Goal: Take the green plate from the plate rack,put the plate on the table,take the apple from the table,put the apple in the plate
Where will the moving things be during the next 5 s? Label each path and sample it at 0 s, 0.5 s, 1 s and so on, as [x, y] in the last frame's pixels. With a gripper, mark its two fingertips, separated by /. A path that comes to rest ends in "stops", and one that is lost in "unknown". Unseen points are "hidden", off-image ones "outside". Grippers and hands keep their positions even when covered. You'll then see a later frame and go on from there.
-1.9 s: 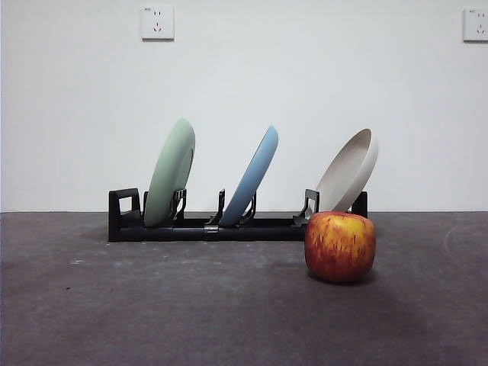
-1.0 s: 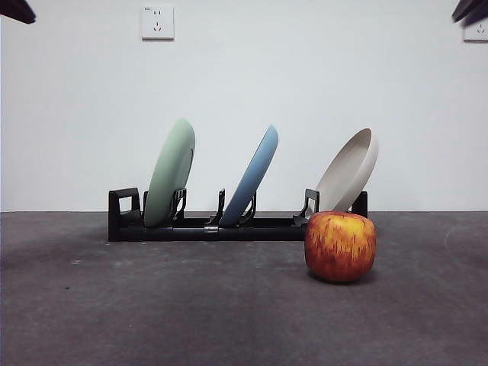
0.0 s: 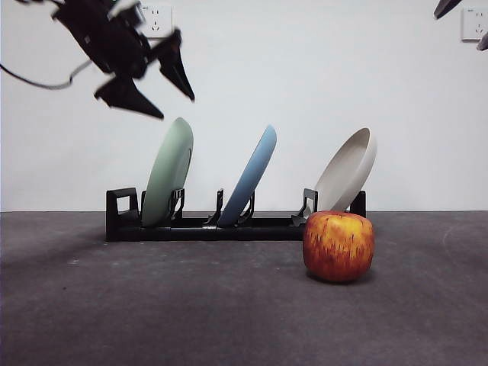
green plate: [170, 173] [170, 172] [175, 122] [144, 53] [145, 81] [167, 215] [166, 263] stops
red-yellow apple: [340, 246] [340, 246] [340, 246] [340, 246] [340, 246] [340, 246] [340, 246] [340, 246] [340, 246] [316, 209] [204, 157]
left gripper: [163, 117]/[194, 101] [180, 126]/[190, 125] [191, 84]/[198, 86] outside [210, 124]/[218, 120] [214, 211]/[221, 207] [212, 151]/[248, 144] outside outside outside outside
right gripper: [435, 18]/[478, 49] [435, 18]/[478, 49] [435, 18]/[478, 49] [435, 18]/[478, 49] [435, 18]/[478, 49] [435, 17]/[478, 48] [399, 28]/[458, 73] [327, 135]/[395, 160] [307, 258]/[374, 256] [283, 216]/[349, 215] [170, 164]/[234, 167]

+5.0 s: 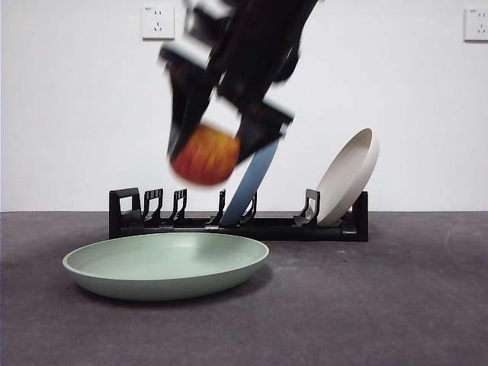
red-yellow apple: [205, 153] [181, 235] [179, 240] [173, 240] [178, 240] stops
right gripper: [171, 160]/[235, 164] [147, 248]/[214, 238] [146, 254]/[213, 242] [134, 254]/[214, 253] [156, 191]/[229, 200] [226, 48]/[266, 64] outside [398, 6]/[403, 12] stops

